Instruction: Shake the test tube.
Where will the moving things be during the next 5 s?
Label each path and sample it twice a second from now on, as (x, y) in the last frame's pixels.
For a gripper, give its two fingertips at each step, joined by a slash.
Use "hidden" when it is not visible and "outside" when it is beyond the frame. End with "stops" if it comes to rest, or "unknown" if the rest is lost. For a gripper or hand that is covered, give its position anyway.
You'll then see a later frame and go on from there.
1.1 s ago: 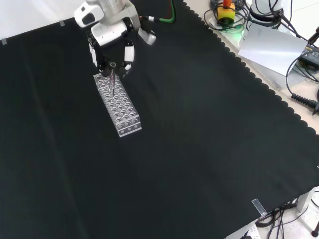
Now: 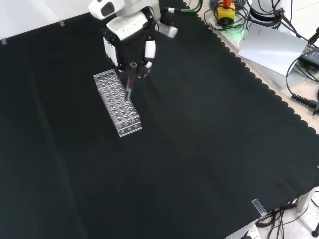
clear glass test tube: (131, 82) (120, 62) (110, 42) (103, 29) (107, 38) (116, 57) (121, 63) (113, 49) (105, 36) (103, 34) (120, 64)
robot gripper: (128, 75)/(136, 76) (117, 55)/(125, 56) (107, 35)/(114, 36) (100, 22)/(108, 23) (103, 31)/(111, 32) (113, 49)/(121, 50) (118, 55)/(126, 56) (110, 41)/(118, 42) (101, 29)/(109, 30) (99, 27)/(107, 28) (116, 57)/(124, 57)

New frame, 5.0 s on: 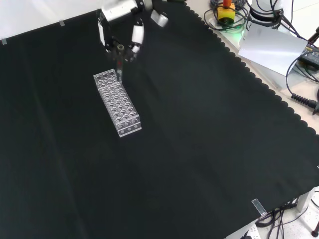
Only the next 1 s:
clear glass test tube: (120, 64) (127, 75) (117, 59)
robot gripper: (116, 57)/(124, 57) (124, 67)/(132, 67) (113, 52)/(121, 52)

